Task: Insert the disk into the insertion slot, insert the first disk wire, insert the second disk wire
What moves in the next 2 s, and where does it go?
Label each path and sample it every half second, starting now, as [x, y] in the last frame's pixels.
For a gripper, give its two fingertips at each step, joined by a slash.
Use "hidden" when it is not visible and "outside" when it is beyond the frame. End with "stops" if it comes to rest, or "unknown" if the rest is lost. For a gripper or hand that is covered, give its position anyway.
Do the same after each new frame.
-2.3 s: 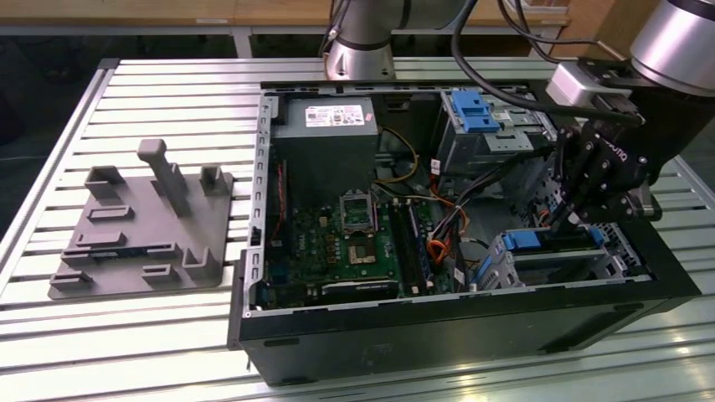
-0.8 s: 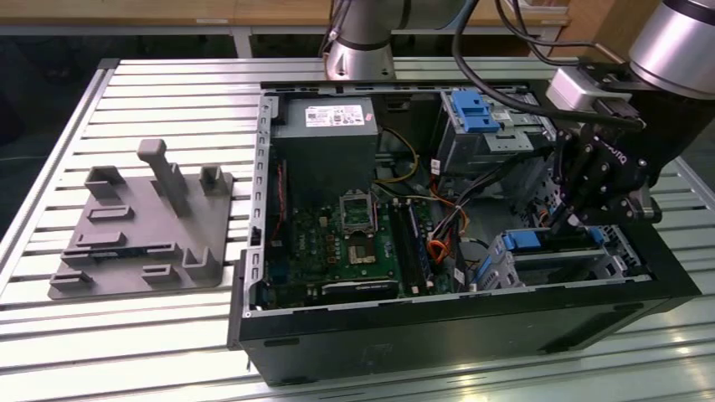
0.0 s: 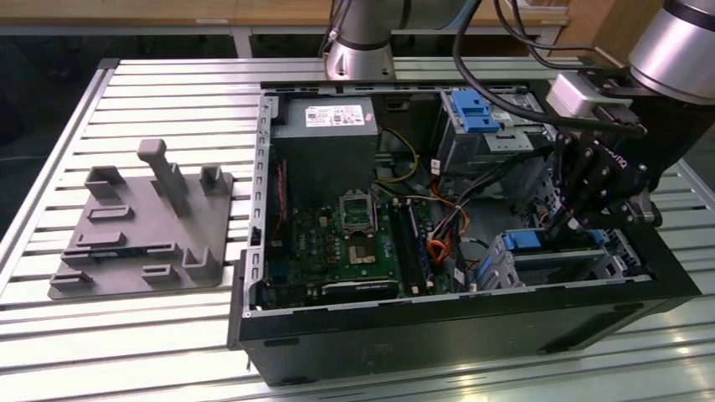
gripper: [556, 234]/[558, 237] [555, 231]/[560, 239] [560, 219]/[569, 232] [569, 203]/[579, 216] [581, 189]/[585, 194]

